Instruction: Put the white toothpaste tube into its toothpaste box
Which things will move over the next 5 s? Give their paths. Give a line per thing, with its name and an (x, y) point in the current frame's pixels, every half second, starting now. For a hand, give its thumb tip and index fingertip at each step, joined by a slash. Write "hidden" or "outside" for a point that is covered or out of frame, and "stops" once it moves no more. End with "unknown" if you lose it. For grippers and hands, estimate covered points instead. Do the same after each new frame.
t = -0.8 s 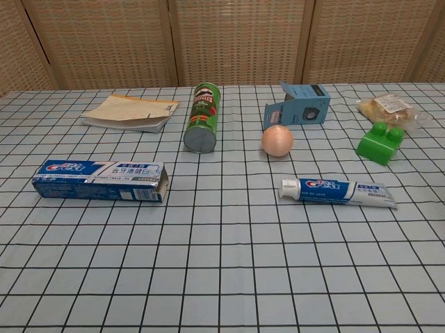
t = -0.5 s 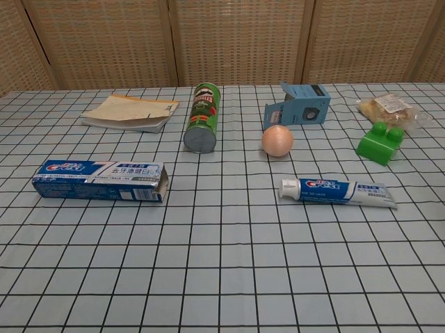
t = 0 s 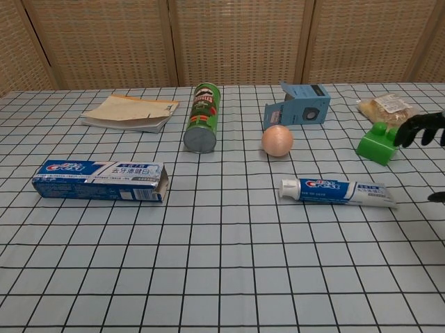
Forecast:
white and blue toothpaste tube: (337, 192) (337, 192) (337, 192) (341, 193) (348, 188) (361, 165) (377, 153) (391, 151) (392, 137) (374, 24) (332, 11)
blue Crest toothpaste box: (101, 180) (101, 180) (101, 180) (101, 180) (101, 180) (101, 180) (101, 180) (98, 184) (102, 160) (143, 99) (171, 93)
left robot hand: outside outside outside outside outside (0, 142)/(23, 88) (70, 198)/(102, 153) (88, 202)/(103, 166) (96, 182)/(102, 142) (138, 130)/(133, 85) (167, 127)/(161, 78)
right robot hand: (428, 198)/(396, 145) (368, 202)/(347, 162) (348, 206)/(335, 176) (355, 207)/(345, 181) (361, 202)/(353, 176) (373, 180)/(365, 152) (389, 169)/(380, 139) (403, 168)/(394, 137) (409, 153)/(399, 122) (403, 40)/(387, 1) outside

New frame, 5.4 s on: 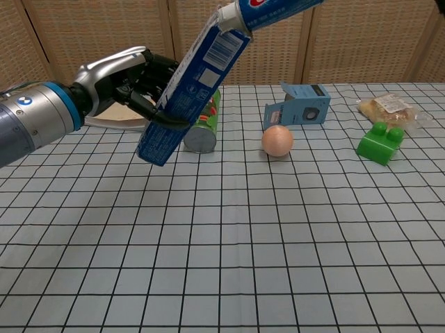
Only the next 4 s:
white and blue toothpaste tube: (299, 0) (289, 6) (286, 21) hidden hidden hidden hidden hidden hidden
blue Crest toothpaste box: (194, 88) (197, 88) (221, 93) (246, 87) (251, 78) (189, 94) (135, 148) (127, 184) (129, 192)
left robot hand: (189, 125)/(182, 73) (191, 124)/(186, 72) (214, 129)/(209, 76) (245, 117)/(230, 72) (257, 99)/(234, 65) (187, 120)/(179, 73) (130, 169)/(134, 127) (118, 186)/(132, 135) (115, 171)/(137, 96)
right robot hand: outside (339, 6)/(332, 0) (326, 5)/(317, 0) outside outside outside (444, 100)/(426, 54) (444, 135)/(428, 86) outside

